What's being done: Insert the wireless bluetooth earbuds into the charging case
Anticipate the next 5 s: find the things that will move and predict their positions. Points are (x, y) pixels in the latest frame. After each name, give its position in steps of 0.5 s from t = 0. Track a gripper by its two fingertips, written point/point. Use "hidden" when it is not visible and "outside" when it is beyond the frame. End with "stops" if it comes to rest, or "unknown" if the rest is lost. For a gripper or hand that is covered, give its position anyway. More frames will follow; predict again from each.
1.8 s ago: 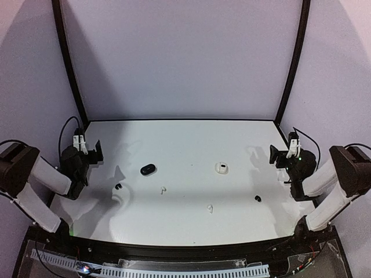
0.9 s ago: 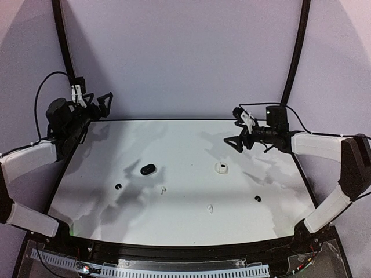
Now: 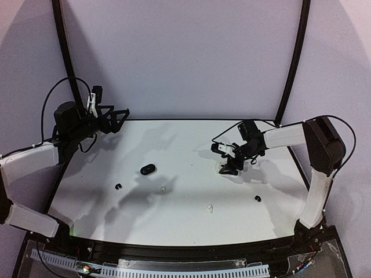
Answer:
white charging case: (221, 168) (221, 165) (198, 140) (167, 110) (163, 108) (162, 109) (160, 120) (160, 125) stops
left gripper: (129, 109)/(114, 107) (133, 115)/(119, 112) (145, 115)/(134, 110) (159, 112)/(154, 105) (164, 114)/(161, 109) (163, 112)/(161, 108) (161, 125)/(159, 118) (161, 129)/(160, 122) stops
right gripper: (219, 172)/(223, 156) (217, 169)/(221, 156) (193, 146)/(199, 135) (162, 117)/(170, 107) (158, 115)/(166, 103) (160, 122)/(169, 100) (163, 132)/(164, 114) (161, 132)/(162, 119) stops

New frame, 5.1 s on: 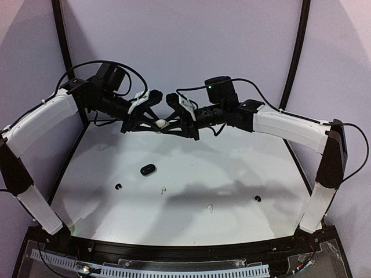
white charging case: (162, 126) (163, 124) (165, 119) (166, 119) (169, 113) (171, 107) (171, 106) (171, 106) (171, 106) (170, 107) (164, 111)
left gripper: (162, 130)/(162, 122) (163, 127)/(162, 114) (164, 121)/(163, 109) (165, 121)/(163, 108) (159, 118)/(159, 105) (159, 113)/(158, 99) (166, 106)/(165, 94) (168, 103)/(167, 95) (169, 101)/(167, 96) (168, 101)/(167, 98) (161, 107)/(159, 103)
right gripper: (160, 131)/(164, 120) (162, 129)/(167, 120) (163, 124)/(169, 115) (163, 123)/(169, 114) (168, 119)/(173, 110) (171, 112)/(177, 105) (171, 111)/(177, 104) (170, 112)/(176, 104) (170, 111)/(176, 104) (172, 113)/(176, 104) (182, 121)/(185, 112)

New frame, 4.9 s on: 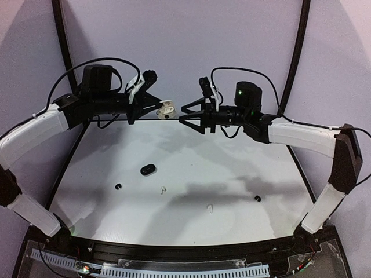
white charging case: (166, 109) (150, 121) (146, 140) (146, 142) (147, 141) (151, 137) (157, 123) (160, 111) stops
white earbud: (210, 209) (210, 209) (210, 209) (210, 209) (210, 209) hidden (163, 97) (162, 97) (158, 103) stops
left gripper: (163, 105)/(162, 101) (147, 118)/(145, 115) (143, 137)/(141, 133) (143, 138)/(141, 135) (144, 137)/(142, 134) (147, 133)/(145, 129) (154, 119)/(152, 116) (157, 106)/(155, 102) stops
right gripper: (179, 119)/(181, 109) (202, 138)/(209, 134) (203, 187)/(217, 184) (205, 200)/(215, 198) (204, 204)/(210, 201) (188, 175)/(192, 174) (171, 124)/(174, 122) (161, 95)/(164, 94) (158, 100)/(162, 97) (158, 103)/(163, 99) (159, 104)/(163, 99)

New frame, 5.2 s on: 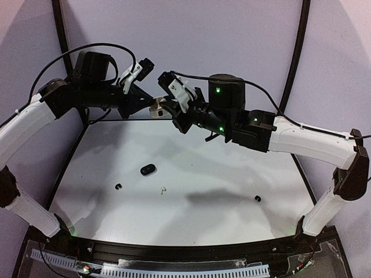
white charging case: (159, 108) (160, 109) (160, 109) (161, 110) (159, 115) (149, 128) (131, 134) (132, 135) stops
white earbud: (159, 105) (159, 107) hidden hidden (156, 115) (146, 129) (128, 135) (130, 136) stops
left gripper: (155, 103)/(154, 99) (156, 104)/(154, 100) (157, 104)/(155, 100) (158, 105)/(156, 101) (156, 110)/(155, 107) (145, 124)/(144, 121) (126, 130)/(124, 128) (128, 132)/(126, 130) stops
right gripper: (159, 104)/(163, 99) (158, 106)/(163, 99) (155, 108)/(163, 99) (156, 103)/(168, 91) (171, 88)/(180, 82) (163, 120)/(171, 116) (154, 164)/(163, 161) (155, 184)/(165, 181) (158, 193)/(167, 190) (162, 194)/(167, 191) (161, 193)/(166, 191)

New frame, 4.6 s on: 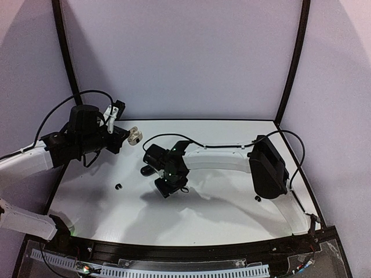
white charging case: (134, 136) (134, 136) (135, 136) (135, 133) (140, 124) (149, 111) (154, 103) (155, 102) (156, 104) (158, 106) (159, 108)
white earbud: (132, 137) (132, 137) (132, 137) (133, 134) (136, 127) hidden hidden hidden hidden hidden hidden
left gripper: (130, 133)/(128, 131) (130, 133)/(128, 131) (130, 133)/(128, 130) (131, 130)/(128, 128) (135, 120)/(133, 118) (144, 108)/(142, 105) (149, 100)/(147, 96) (149, 99)/(148, 95) (151, 100)/(149, 97) (152, 102)/(150, 99) (154, 105)/(152, 101)
right gripper: (162, 195)/(167, 192) (161, 192)/(165, 190) (160, 187)/(164, 186) (158, 175)/(162, 174) (155, 131)/(158, 130) (144, 107)/(147, 105) (140, 93)/(142, 90) (144, 95)/(146, 92) (146, 99)/(148, 96) (147, 102)/(149, 100) (149, 105)/(152, 102)

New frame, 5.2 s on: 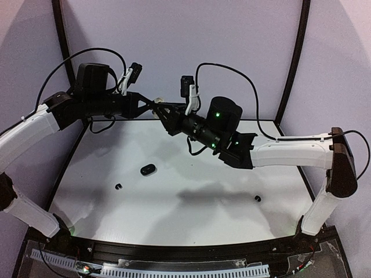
white charging case: (160, 108) (158, 108) (156, 107) (156, 104) (155, 103) (155, 103) (154, 105) (154, 106) stops
left gripper: (154, 105)/(152, 102) (153, 105)/(151, 101) (151, 104)/(149, 101) (150, 100)/(148, 98) (150, 100)/(148, 97) (149, 100)/(147, 97) (148, 101)/(147, 98) (148, 103)/(146, 100) stops
right gripper: (150, 106)/(152, 103) (150, 106)/(152, 103) (150, 105)/(152, 103) (149, 102)/(152, 99) (147, 100)/(149, 97) (145, 99)/(148, 96) (144, 102)/(146, 99) stops

